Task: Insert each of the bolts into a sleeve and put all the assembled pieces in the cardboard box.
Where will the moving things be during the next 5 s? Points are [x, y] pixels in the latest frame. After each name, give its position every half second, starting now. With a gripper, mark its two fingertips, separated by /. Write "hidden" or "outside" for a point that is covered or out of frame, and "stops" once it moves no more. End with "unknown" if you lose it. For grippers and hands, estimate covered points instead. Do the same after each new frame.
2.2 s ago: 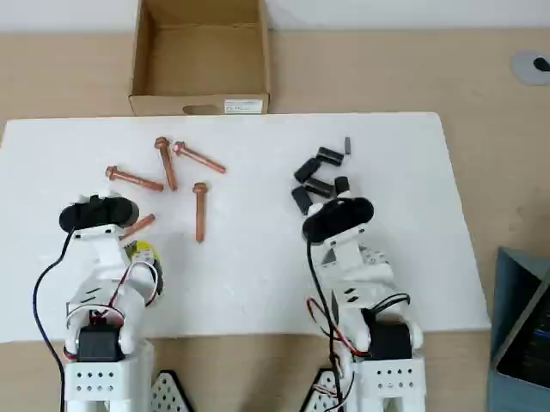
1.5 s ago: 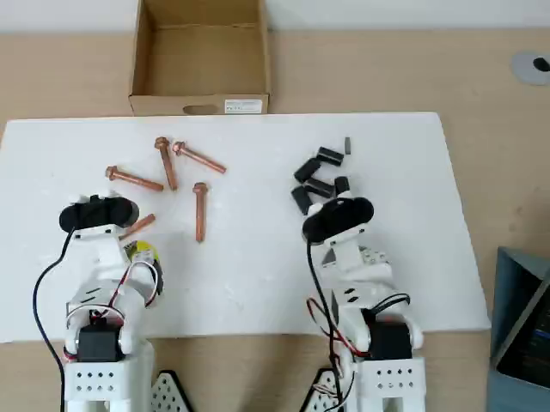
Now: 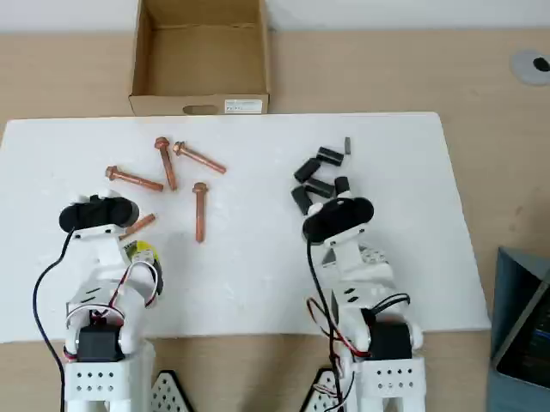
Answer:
black sleeve: [343, 189] hidden hidden hidden [343, 189] [343, 189] [345, 190] [348, 188] [351, 180] hidden hidden
left gripper: [125, 243]/[132, 243] [117, 233]/[123, 233] [108, 224]/[114, 224] [99, 213]/[106, 213] [98, 213]/[109, 212] [98, 215]/[115, 213] [98, 215]/[116, 212] [98, 214]/[116, 212] [105, 205]/[123, 203] [141, 177]/[161, 179] [176, 190]/[197, 195]
right gripper: [331, 235]/[338, 233] [338, 212]/[345, 211] [345, 190]/[353, 189] [343, 177]/[354, 176] [336, 182]/[354, 180] [334, 187]/[355, 185] [336, 189]/[355, 186] [339, 187]/[355, 184] [352, 176]/[368, 173] [395, 171]/[411, 172] [415, 196]/[430, 200]

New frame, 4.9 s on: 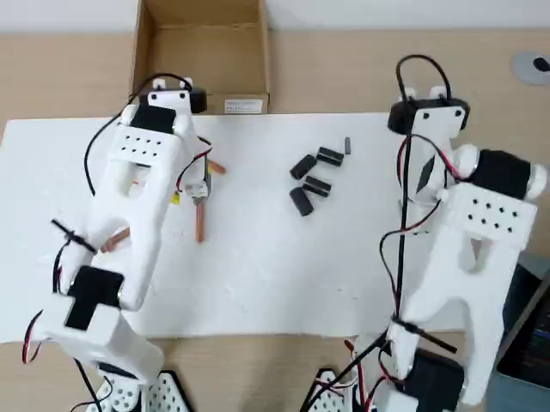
copper bolt: [200, 210] [200, 213] [199, 215] [198, 217] [198, 220] [198, 222] [198, 225] [202, 201] [206, 197] [225, 208] [233, 216]
black sleeve: hidden hidden hidden hidden hidden hidden [373, 227] [290, 216] [262, 235] [257, 237] [256, 238]
left gripper: [174, 189]/[196, 194] [181, 193]/[199, 197] [187, 196]/[202, 200] [193, 200]/[205, 203] [190, 203]/[203, 204] [186, 206]/[201, 206] [183, 209]/[199, 208] [183, 190]/[203, 186] [185, 189]/[207, 183] [204, 199]/[227, 193] [212, 205]/[235, 199]
right gripper: [415, 196]/[431, 199] [414, 199]/[429, 203] [412, 203]/[428, 207] [411, 207]/[426, 210] [396, 214]/[412, 216] [381, 222]/[398, 222] [366, 229]/[384, 227] [284, 223]/[300, 214] [257, 243]/[272, 231] [252, 246]/[266, 234] [251, 246]/[266, 234]

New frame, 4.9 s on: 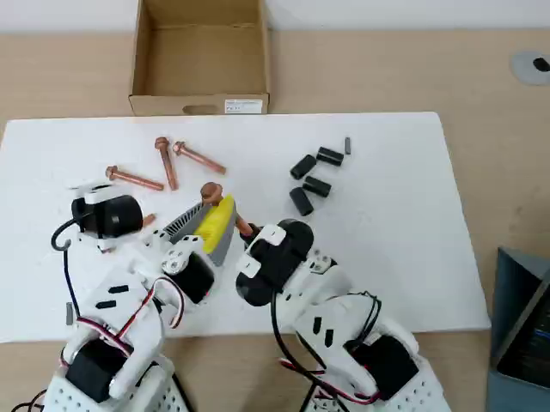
copper bolt: [228, 211] [253, 235] [251, 236] [255, 241] [285, 219] hidden hidden hidden hidden hidden hidden
black sleeve: [256, 238] [257, 239] [254, 238] [256, 240] [284, 216] hidden hidden hidden hidden hidden hidden
left gripper: [207, 202]/[230, 195] [234, 221]/[255, 218] [232, 225]/[257, 232] [229, 216]/[260, 224] [169, 197]/[183, 199] [130, 216]/[137, 215] [124, 236]/[131, 235] [123, 238]/[130, 238] stops
right gripper: [251, 246]/[266, 234] [252, 246]/[266, 234] [249, 246]/[264, 234] [250, 248]/[265, 236] [278, 223]/[294, 214] [293, 168]/[310, 161] [279, 123]/[296, 116] [254, 94]/[269, 87] [228, 65]/[243, 58] [221, 54]/[236, 46] [226, 55]/[243, 46]

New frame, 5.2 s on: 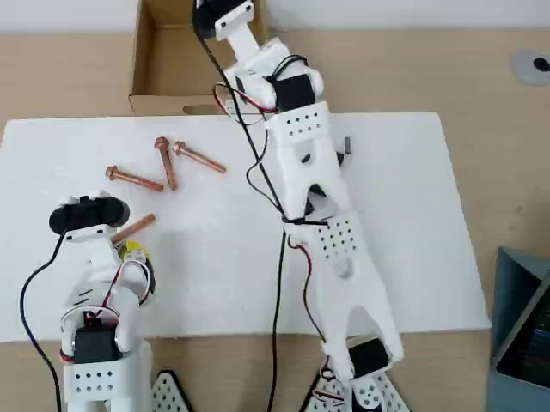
black sleeve: [301, 202] [301, 202] [301, 202] [301, 202] [301, 202] [301, 202] [302, 201] [312, 192] [321, 179] hidden [391, 225]
left gripper: [122, 242]/[129, 241] [122, 242]/[129, 241] [122, 242]/[129, 241] [122, 242]/[129, 241] [122, 242]/[129, 241] [122, 242]/[129, 241] [122, 242]/[129, 241] [122, 242]/[129, 241] [122, 242]/[129, 241] [120, 239]/[127, 238] [110, 214]/[118, 214]
right gripper: [228, 55]/[246, 46] [243, 63]/[261, 55] [262, 76]/[280, 69] [285, 163]/[303, 156] [288, 193]/[307, 184] [291, 199]/[310, 190] [293, 201]/[310, 192] [303, 193]/[318, 185] [317, 182]/[332, 175] [344, 202]/[361, 198] [382, 227]/[400, 228]

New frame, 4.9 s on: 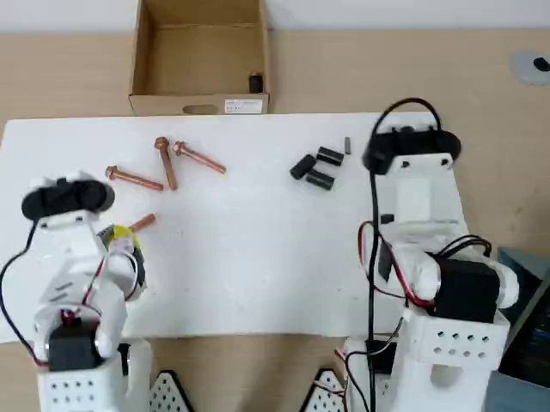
copper bolt: [167, 162] [167, 162] [167, 162] [167, 162] [167, 163] [164, 162] [156, 146] [150, 114] [164, 147] [171, 195] [179, 208]
black sleeve: [388, 225] [399, 225] [397, 227] [412, 232] [412, 232] [412, 232] [412, 232] [412, 232] [417, 219] [403, 227] hidden
left gripper: [112, 226]/[119, 226] [105, 167]/[113, 166] [125, 142]/[139, 142] [142, 148]/[162, 148] [154, 152]/[173, 152] [157, 150]/[169, 150] [149, 132]/[161, 132] [143, 98]/[155, 97] [157, 127]/[170, 128] [164, 175]/[179, 176] [168, 192]/[186, 190]
right gripper: [380, 227]/[398, 227] [390, 227]/[408, 228] [388, 229]/[407, 231] [403, 233]/[421, 236] [403, 233]/[421, 236] [403, 233]/[421, 236] [403, 233]/[421, 236] [403, 233]/[421, 236] [408, 220]/[426, 223] [394, 229]/[413, 230] [357, 237]/[376, 234]

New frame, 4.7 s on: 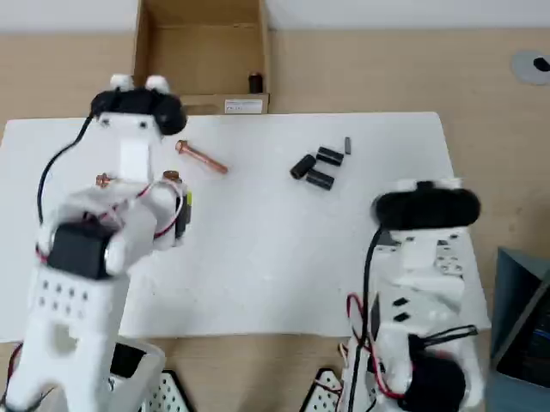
copper bolt: [172, 203] [183, 211] [203, 216] [215, 208] [227, 217] [229, 222] [237, 228] [247, 242] [260, 259] [269, 260] [292, 244]
black sleeve: [391, 239] hidden [290, 234] [266, 251] [257, 253] [260, 251] [260, 251] [260, 251] hidden hidden hidden
left gripper: [164, 186]/[180, 187] [171, 196]/[190, 192] [184, 206]/[205, 200] [193, 199]/[217, 193] [203, 206]/[228, 201] [203, 210]/[228, 204] [212, 216]/[236, 211] [223, 228]/[246, 225] [233, 239]/[258, 241] [225, 226]/[256, 232] [163, 214]/[180, 215]
right gripper: [382, 240]/[401, 240] [341, 235]/[359, 230] [294, 240]/[311, 231] [260, 260]/[275, 248] [252, 262]/[266, 249] [254, 259]/[268, 246] [254, 259]/[268, 246] [254, 261]/[268, 248] [255, 262]/[268, 249] [256, 260]/[270, 247] [279, 243]/[294, 232]

